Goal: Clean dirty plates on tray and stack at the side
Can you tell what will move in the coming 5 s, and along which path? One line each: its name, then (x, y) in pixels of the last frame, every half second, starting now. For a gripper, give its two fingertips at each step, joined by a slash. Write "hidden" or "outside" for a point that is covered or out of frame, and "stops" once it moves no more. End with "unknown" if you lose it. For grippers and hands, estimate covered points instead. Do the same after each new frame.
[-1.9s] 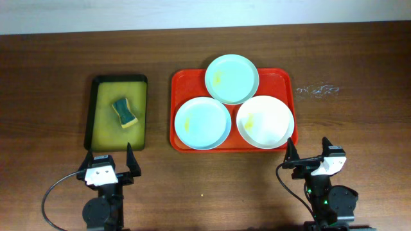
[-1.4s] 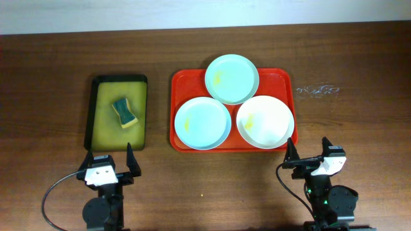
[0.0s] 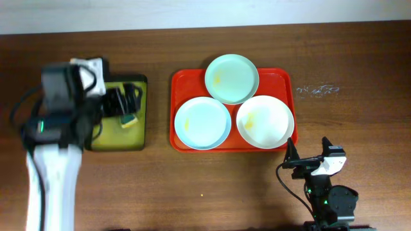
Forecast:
green and yellow sponge: (125, 112) (125, 112) (125, 115) (141, 114) (181, 108) (205, 124) stops
robot's left gripper: (108, 98)/(142, 94) (116, 115)/(135, 104) (120, 104)/(120, 104) (117, 100)/(117, 100) (152, 91)/(152, 91) (205, 122)/(209, 122) (190, 106)/(219, 103) (189, 107)/(218, 104) (190, 107)/(216, 104) (188, 105)/(210, 104) (176, 106)/(198, 104)
robot's right gripper: (290, 139)/(323, 137) (290, 139)/(323, 137) (290, 139)/(323, 137) (290, 139)/(323, 137) (290, 139)/(323, 137) (290, 139)/(323, 137) (290, 139)/(323, 137) (267, 131)/(295, 129) (253, 89)/(274, 92) (230, 118)/(240, 119) (225, 123)/(234, 123)

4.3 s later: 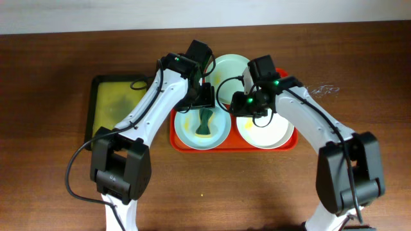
green and yellow sponge: (204, 122) (204, 122) (204, 122) (204, 122) (201, 124) (193, 119) (193, 124) (184, 122) (153, 117) (113, 118) (105, 118)
light blue plate: (203, 123) (203, 123) (203, 123) (203, 123) (202, 123) (201, 123) (202, 123) (202, 123) (206, 108) (214, 84) (245, 76)
robot's left gripper: (190, 106)/(211, 104) (185, 105)/(206, 103) (180, 111)/(201, 111) (194, 125)/(207, 126) (202, 123)/(202, 123) (193, 111)/(193, 111) (180, 120)/(180, 120) (184, 128)/(184, 128) (128, 108)/(128, 108) (100, 116)/(100, 116) (101, 116)/(101, 116)
robot's right gripper: (229, 111)/(240, 112) (224, 123)/(234, 123) (230, 121)/(232, 121) (230, 121)/(232, 121) (230, 121)/(232, 121) (229, 121)/(231, 121) (229, 121)/(230, 121) (230, 120)/(230, 120) (225, 100)/(226, 100) (204, 73)/(204, 73) (217, 82)/(217, 82)

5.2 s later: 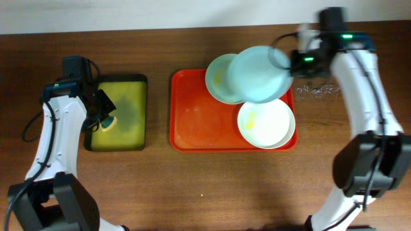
green and yellow sponge: (105, 118) (110, 118) (115, 117) (117, 117) (117, 117) (118, 116) (119, 115) (121, 114) (145, 117) (169, 119) (193, 121)
light blue plate: (259, 74) (286, 82) (312, 90) (323, 94) stops
pale green plate: (232, 79) (232, 79) (232, 79) (229, 82) (213, 98) (205, 108) (203, 114) (202, 120) stops
robot's left gripper: (101, 117)/(101, 117) (108, 114)/(108, 114) (113, 113)/(113, 113) (113, 113)/(113, 113) (113, 114)/(113, 114) (114, 109)/(114, 109) (115, 110)/(115, 110) (116, 112)/(116, 112) (119, 106)/(119, 106) (171, 111)/(171, 111) (193, 118)/(193, 118)
robot's right gripper: (281, 70)/(281, 70) (359, 92)/(364, 95) (287, 59)/(313, 71) (249, 79)/(273, 82) (245, 85)/(245, 85) (230, 116)/(230, 116) stops

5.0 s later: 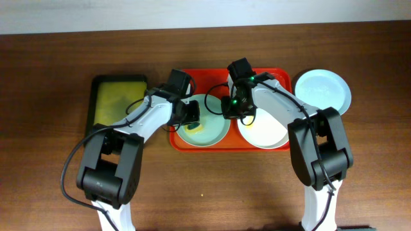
green and yellow sponge: (193, 121) (196, 120) (189, 121) (185, 116) (163, 112) (129, 106) (120, 110) stops
pale green plate: (202, 120) (201, 120) (200, 119) (200, 119) (200, 118) (207, 101) (230, 70) (282, 83) (322, 92) stops
robot's left gripper: (193, 118)/(193, 118) (191, 111)/(191, 111) (183, 118)/(183, 118) (194, 120)/(194, 120) (173, 106)/(173, 106) (116, 104)/(116, 104) (116, 108)/(116, 108) stops
robot's right gripper: (228, 117)/(229, 116) (228, 117)/(229, 117) (228, 117)/(229, 117) (228, 117)/(229, 117) (228, 116)/(228, 116) (242, 81)/(242, 81) (215, 57)/(215, 57) (333, 69)/(333, 69) (344, 91)/(356, 102) (292, 110)/(319, 125) (275, 126)/(296, 139)

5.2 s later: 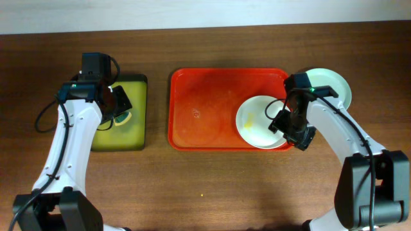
green and yellow sponge: (120, 111) (120, 111) (120, 111) (121, 110) (124, 110) (123, 118) (131, 101) (187, 103) (200, 110) (201, 118) (165, 108)
white plate: (265, 122) (256, 118) (242, 113) (239, 114) (229, 116) (229, 116) (223, 117) (218, 119) (217, 118) stops
robot's left gripper: (116, 109)/(116, 109) (116, 109)/(116, 109) (116, 109)/(116, 109) (116, 109)/(116, 109) (121, 106)/(121, 106) (120, 117)/(120, 117) (129, 98)/(129, 98) (188, 101)/(188, 101) (209, 113)/(209, 113) (212, 118)/(212, 118) (188, 105)/(188, 105)
robot's right gripper: (277, 131)/(296, 143) (276, 125)/(288, 132) (270, 119)/(282, 121) (260, 122)/(260, 122) (256, 119)/(256, 119) (256, 118)/(256, 118) (251, 118)/(251, 118) (246, 120)/(246, 120) (245, 120)/(246, 120) (245, 120)/(245, 120) (242, 121)/(242, 121)

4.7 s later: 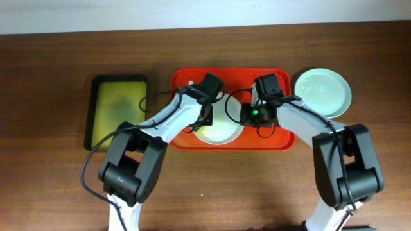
green and yellow sponge: (202, 122) (139, 98) (121, 118) stops
white plate: (216, 119) (213, 121) (214, 121) (217, 116) (220, 110) (277, 100) (322, 92) stops
robot's left gripper: (197, 119)/(197, 119) (143, 96)/(143, 96) (116, 112)/(125, 107) (96, 104)/(125, 87) stops
robot's right gripper: (245, 120)/(245, 120) (242, 121)/(242, 121) (242, 121)/(243, 121) (234, 88)/(234, 88) (221, 89)/(221, 89) (358, 93)/(360, 95) (301, 101)/(335, 114) (276, 120)/(309, 125) (282, 148)/(314, 147) (292, 137)/(324, 138) (285, 139)/(317, 138)

